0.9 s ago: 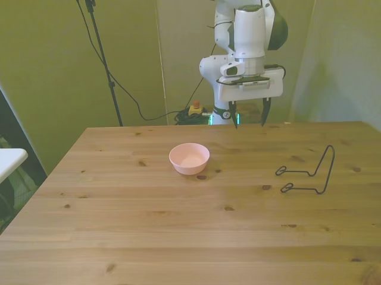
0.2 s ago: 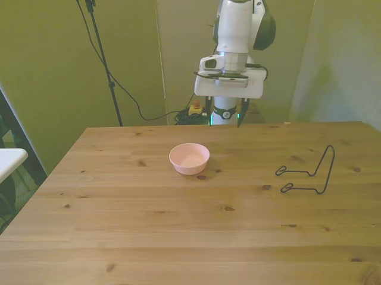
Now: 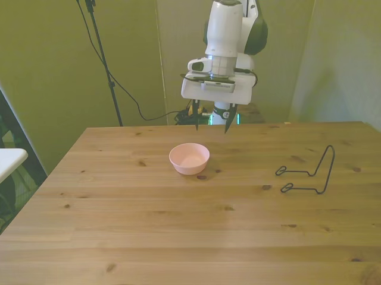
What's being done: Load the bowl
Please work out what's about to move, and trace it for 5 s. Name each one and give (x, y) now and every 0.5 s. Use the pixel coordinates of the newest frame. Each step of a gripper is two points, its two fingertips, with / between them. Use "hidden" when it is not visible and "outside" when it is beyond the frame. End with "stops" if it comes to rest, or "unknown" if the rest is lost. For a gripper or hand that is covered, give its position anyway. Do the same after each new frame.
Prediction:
pink bowl: (189, 159) (189, 159) (189, 159) (189, 159) (194, 157) (217, 148) (240, 140) (268, 141) (299, 147) (303, 153) (307, 160)
gripper: (199, 127)/(224, 130) (189, 148)/(214, 153) (192, 159)/(216, 164) (195, 161)/(212, 164) (200, 162)/(208, 163) (206, 160)/(206, 160) (245, 136)/(245, 136) (307, 137)/(307, 137) (317, 135)/(317, 135) (318, 137)/(318, 137) (318, 143)/(318, 143)

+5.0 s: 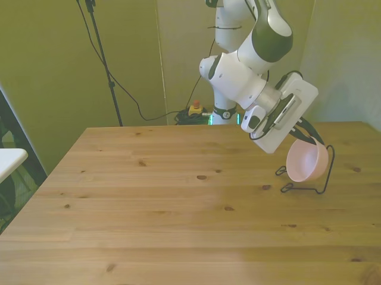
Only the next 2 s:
gripper: (318, 143)/(318, 143) (318, 147)/(318, 147) (318, 148)/(318, 148) (315, 149)/(320, 142) (277, 136)/(297, 123)

